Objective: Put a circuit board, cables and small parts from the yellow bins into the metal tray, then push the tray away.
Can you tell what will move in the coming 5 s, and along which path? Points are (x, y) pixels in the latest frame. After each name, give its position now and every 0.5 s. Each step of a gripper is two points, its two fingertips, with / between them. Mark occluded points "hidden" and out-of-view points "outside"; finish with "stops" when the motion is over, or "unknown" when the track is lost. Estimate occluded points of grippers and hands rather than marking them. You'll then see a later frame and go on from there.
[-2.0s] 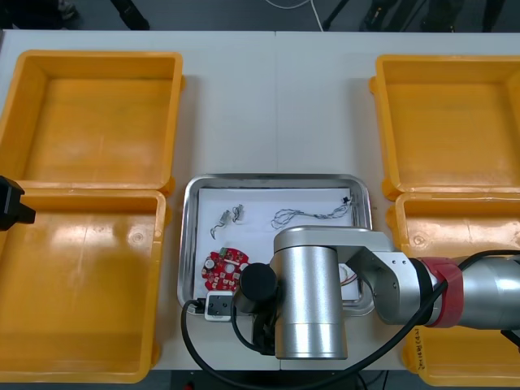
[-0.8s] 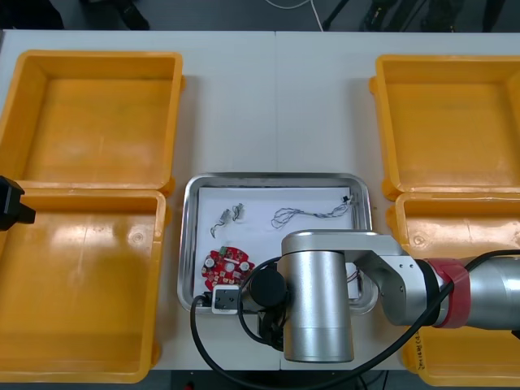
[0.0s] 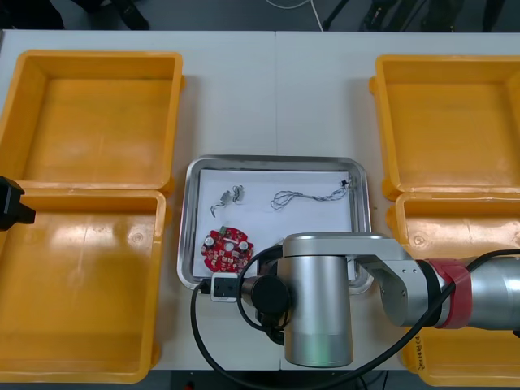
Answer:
metal tray: (275, 223) (275, 210) (272, 186) (270, 161) (269, 140) (271, 123) (272, 107) (272, 93) (272, 86) stops
red circuit board: (227, 249) (227, 236) (225, 214) (225, 187) (224, 166) (227, 149) (230, 131) (231, 118) (230, 110) stops
gray twisted cable: (310, 196) (309, 183) (305, 163) (304, 142) (302, 122) (303, 107) (305, 92) (305, 80) (304, 73) stops
multicolored wire bundle: (311, 257) (310, 243) (305, 220) (303, 195) (300, 174) (301, 156) (303, 139) (303, 128) hidden hidden hidden
small gray wired component: (221, 202) (221, 189) (220, 168) (221, 143) (221, 123) (223, 107) (226, 91) (228, 79) (226, 72) stops
small gray wired component: (237, 193) (236, 180) (235, 159) (235, 135) (235, 116) (238, 100) (241, 84) (242, 72) (241, 66) stops
robot's right gripper: (267, 291)/(268, 282) (267, 274)/(267, 267) (262, 249)/(262, 242) (262, 220)/(263, 213) (258, 196)/(258, 190) (260, 175)/(260, 170) (261, 157)/(262, 151) (262, 144)/(263, 139) (262, 134)/(262, 130) (264, 132)/(264, 127) (263, 138)/(265, 120)

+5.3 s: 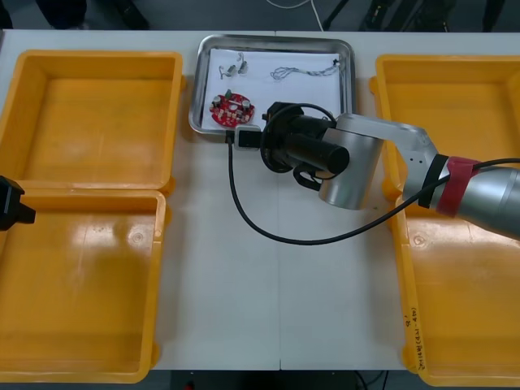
robot's right gripper: (263, 141)/(265, 118) (264, 159)/(266, 135) (261, 158)/(263, 133) (273, 159)/(278, 132) (311, 166)/(327, 142) (376, 178)/(404, 164) (442, 174)/(475, 171) (480, 176)/(512, 180) (506, 194)/outside (507, 205)/outside (508, 207)/outside

